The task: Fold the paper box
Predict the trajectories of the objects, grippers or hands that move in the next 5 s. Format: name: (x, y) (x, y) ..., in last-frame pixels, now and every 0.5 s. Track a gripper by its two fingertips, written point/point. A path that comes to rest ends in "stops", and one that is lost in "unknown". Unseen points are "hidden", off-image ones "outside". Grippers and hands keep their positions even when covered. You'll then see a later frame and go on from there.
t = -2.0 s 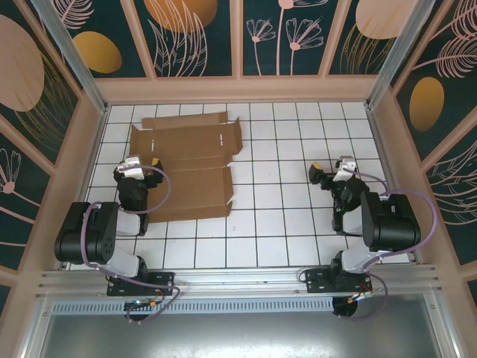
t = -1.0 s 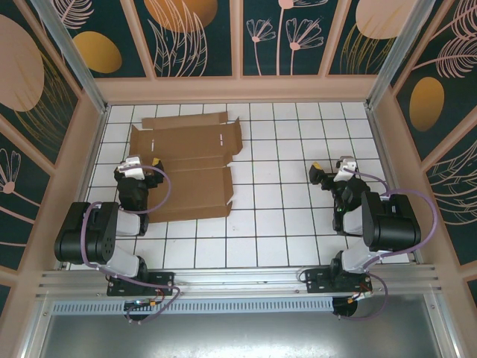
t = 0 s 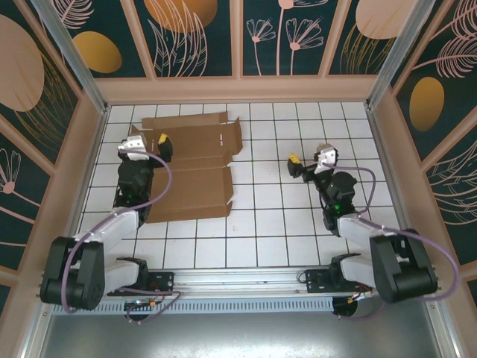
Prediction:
brown cardboard box blank: (186, 167) (186, 167) (186, 167) (186, 167) (188, 167) (192, 169) (212, 169) stops
robot's left gripper: (134, 139)/(162, 135) (161, 136)/(185, 126) (169, 170)/(189, 158) (174, 175)/(187, 164) (175, 177)/(187, 167) (179, 174)/(191, 165) (193, 162)/(205, 155) (196, 159)/(211, 152) (193, 164)/(209, 154) stops
robot's right gripper: (293, 153)/(319, 146) (275, 122)/(301, 121) (241, 156)/(262, 154) (242, 143)/(257, 145) (233, 134)/(242, 136) (245, 143)/(245, 143) (269, 179)/(272, 181) (284, 151)/(301, 160) (280, 143)/(296, 155) (276, 147)/(284, 152) (279, 148)/(281, 149)

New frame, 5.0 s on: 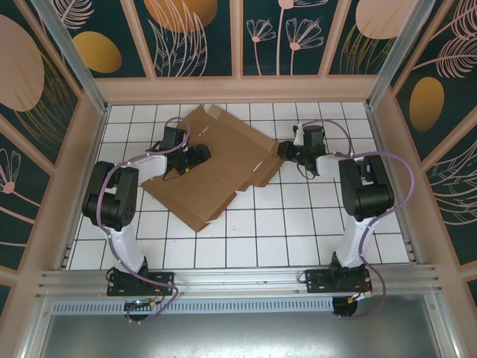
brown cardboard box blank: (209, 166) (207, 168) (205, 170) (203, 171) (204, 170) (200, 169) (192, 168) (193, 165) (196, 164) (208, 162) (218, 160)
robot's left gripper: (192, 165)/(207, 156) (200, 146)/(214, 135) (208, 127)/(223, 113) (210, 133)/(224, 119) (209, 130)/(224, 115) (215, 123)/(220, 118) (220, 132)/(220, 132) (221, 132)/(223, 130) (223, 134)/(224, 133) (225, 116)/(225, 116) (220, 137)/(220, 136)
robot's right gripper: (278, 148)/(281, 149) (276, 146)/(276, 146) (268, 147)/(268, 147) (261, 151)/(262, 150) (261, 149)/(261, 149) (262, 151)/(262, 151) (255, 154)/(273, 143) (236, 136)/(255, 126) (235, 151)/(249, 149) (266, 128)/(283, 129) (270, 132)/(289, 134)

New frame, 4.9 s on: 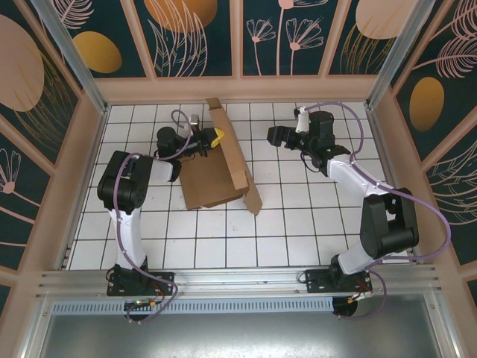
brown cardboard box blank: (216, 160) (226, 158) (234, 156) (220, 159) (219, 162) (220, 163) (220, 163) (224, 170) (230, 176) (231, 180) (232, 182)
robot's left gripper: (223, 133)/(223, 133) (211, 148)/(211, 147) (213, 139)/(213, 139) (221, 132)/(221, 132) (240, 103)/(247, 90) (215, 132)/(218, 130) (195, 172)/(195, 172) (205, 184)/(205, 184) (230, 193)/(230, 193) (228, 197)/(228, 197) (228, 184)/(231, 183)
robot's right gripper: (270, 132)/(288, 133) (272, 133)/(292, 134) (265, 137)/(285, 137) (249, 153)/(263, 155) (275, 135)/(291, 141) (270, 139)/(271, 139) (247, 169)/(247, 169) (247, 158)/(247, 158) (246, 152)/(246, 152) (249, 158)/(249, 158) (251, 161)/(254, 161)

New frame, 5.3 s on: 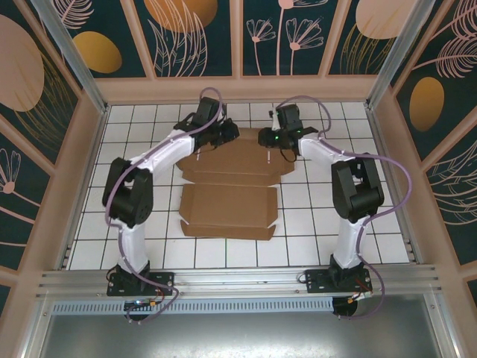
robot's left gripper: (234, 134)/(236, 133) (233, 144)/(234, 144) (233, 143)/(233, 143) (233, 143)/(233, 143) (232, 143)/(233, 142) (229, 141)/(230, 140) (220, 162)/(221, 162) stops
robot's right gripper: (261, 138)/(268, 139) (270, 131)/(281, 133) (270, 133)/(278, 134) (258, 130)/(267, 131) (262, 137)/(273, 139) (286, 141)/(302, 147) (281, 151)/(291, 156) (270, 151)/(276, 156) (274, 152)/(276, 153) (247, 142)/(255, 142) (242, 151)/(254, 150)

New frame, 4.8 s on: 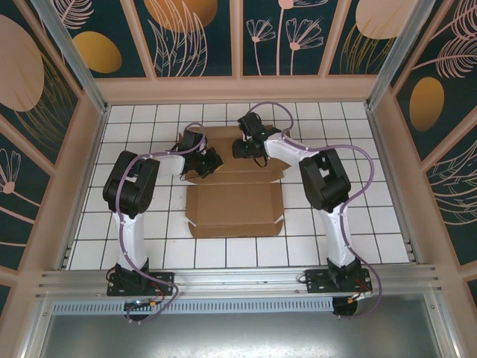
robot's right gripper: (238, 151)/(249, 150) (269, 144)/(283, 144) (283, 149)/(292, 151) (281, 147)/(281, 147) (252, 147)/(252, 147) (250, 147)/(250, 147) (272, 143)/(272, 143) (273, 147)/(283, 141) (270, 149)/(286, 148) (270, 164)/(286, 164) (262, 169)/(268, 169)

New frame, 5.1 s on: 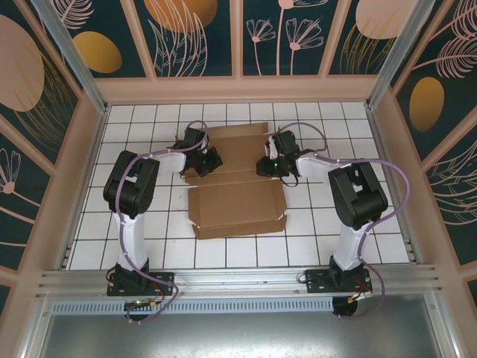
robot's left gripper: (220, 165)/(220, 164) (220, 163)/(221, 163) (187, 126)/(193, 121) (181, 126)/(190, 118) (178, 118)/(190, 108) (180, 132)/(194, 122) (184, 136)/(198, 127) (192, 136)/(204, 128) (199, 134)/(211, 126) (171, 127)/(185, 119) (173, 158)/(185, 151)
robot's right gripper: (259, 170)/(266, 170) (248, 149)/(261, 147) (231, 154)/(250, 148) (228, 162)/(246, 155) stops

